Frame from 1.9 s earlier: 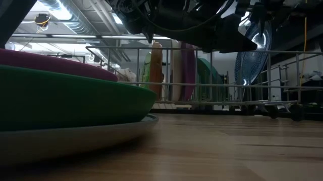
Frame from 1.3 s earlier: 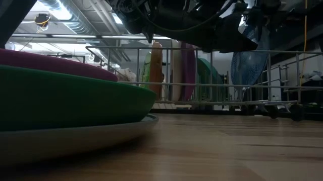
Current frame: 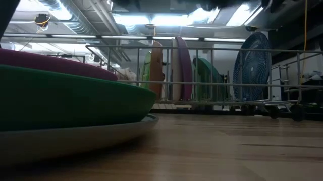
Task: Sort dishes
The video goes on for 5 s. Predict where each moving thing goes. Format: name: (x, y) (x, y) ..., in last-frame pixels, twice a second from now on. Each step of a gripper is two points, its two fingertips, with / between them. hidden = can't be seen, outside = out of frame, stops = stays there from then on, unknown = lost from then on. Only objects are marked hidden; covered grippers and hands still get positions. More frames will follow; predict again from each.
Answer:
pink plate: (43, 74) (43, 74) (43, 74) (44, 76) (46, 78) hidden (68, 83) (78, 64) (93, 33) stops
dark green plate: (63, 98) (63, 98) (63, 98) (63, 98) (62, 98) (62, 99) (69, 99) (73, 99) stops
robot's left gripper: outside outside outside (72, 48)/(59, 12) (74, 87)/(68, 70) (65, 92)/(60, 83) (52, 83)/(52, 82) outside outside outside outside
robot's right gripper: (267, 3)/(274, 8) outside outside outside outside outside outside outside outside outside outside

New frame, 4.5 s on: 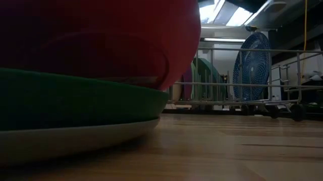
pink plate: (94, 33) (94, 33) (103, 30) (118, 26) (126, 25) (134, 26) (137, 34) (144, 29) (199, 11) (228, 4) (217, 14)
dark green plate: (73, 99) (73, 99) (73, 99) (73, 99) (72, 100) (70, 95) (66, 71) (66, 76) (70, 93) (72, 103) (72, 103)
off-white plate with grey rim: (65, 136) (65, 136) (65, 136) (65, 136) (65, 136) (66, 136) (71, 135) (71, 135) (73, 135) stops
robot's right gripper: outside outside outside/(176, 3) outside outside outside outside outside outside outside outside

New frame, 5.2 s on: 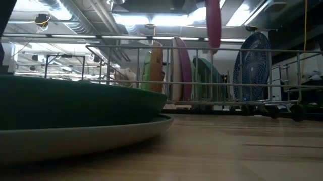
pink plate: (213, 18) (209, 27) (207, 37) (208, 48) (206, 57) (207, 61) (208, 66) (208, 71) stops
robot's left gripper: outside (203, 10)/(203, 10) (207, 6)/(207, 6) (207, 19)/(207, 19) (204, 28)/(204, 27) (200, 32)/(205, 27) (198, 34)/(204, 28) outside outside outside outside
robot's right gripper: outside (275, 18)/(278, 23) (273, 19)/(276, 24) (273, 18)/(276, 23) (273, 19)/(276, 24) (274, 19)/(277, 24) (277, 20)/(279, 25) (285, 23)/(286, 30) (300, 25)/(296, 40) (288, 13)/(284, 32) outside/(276, 17)

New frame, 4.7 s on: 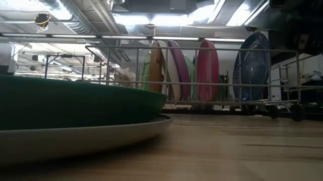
olive green plate: hidden hidden hidden hidden (90, 58) (143, 21) (174, 23) (204, 25) (228, 32) (226, 55) (226, 60)
dark green plate: (72, 103) (72, 103) (76, 103) (80, 102) (87, 98) stops
off-white plate with grey rim: (74, 135) (74, 135) (77, 135) (79, 135) stops
robot's left gripper: outside outside outside outside (33, 32)/(33, 31) outside outside outside outside (225, 23)/(225, 23) (223, 29)/(225, 26)
robot's right gripper: (285, 3)/(280, 24) outside/(276, 17) outside/(274, 18) outside/(274, 17) outside outside outside outside (270, 2)/(271, 7) (270, 4)/(271, 9) (272, 4)/(272, 10)

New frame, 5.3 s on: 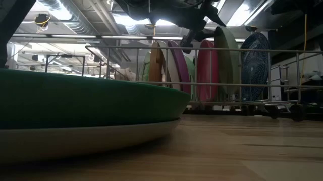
olive green plate: (227, 61) (224, 62) (222, 64) (222, 65) (223, 64) (225, 67) (225, 71) stops
robot's left gripper: (220, 32)/(224, 26) (213, 37)/(217, 30) (216, 36)/(221, 29) (216, 39)/(222, 36) (222, 35)/(227, 33) (221, 47)/(227, 45) (221, 41)/(229, 39) (217, 37)/(224, 35) (211, 23)/(220, 18) (197, 41)/(205, 37) (198, 42)/(206, 37)
robot's right gripper: (273, 4)/(272, 10) (273, 4)/(272, 10) (273, 4)/(272, 10) (275, 2)/(274, 9) (275, 2)/(274, 9) outside/(271, 2) outside outside outside/(261, 0) stops

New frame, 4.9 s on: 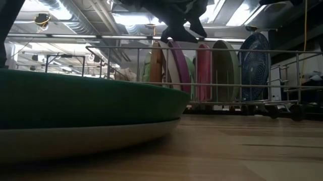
pink plate: (205, 73) (205, 73) (205, 73) (205, 73) (205, 73) (206, 71) (209, 67) (212, 62) (215, 55) (216, 56) (217, 65)
olive green plate: (226, 71) (226, 71) (226, 71) (226, 71) (226, 71) (226, 71) (229, 71) (233, 70) stops
robot's left gripper: (198, 41)/(206, 37) (200, 41)/(208, 36) (203, 30)/(210, 24) (197, 42)/(204, 37) (197, 48)/(204, 43) (204, 44)/(210, 39) (209, 41)/(215, 36) (217, 33)/(222, 27) (221, 23)/(227, 16) (221, 24)/(227, 14) (218, 33)/(224, 24)

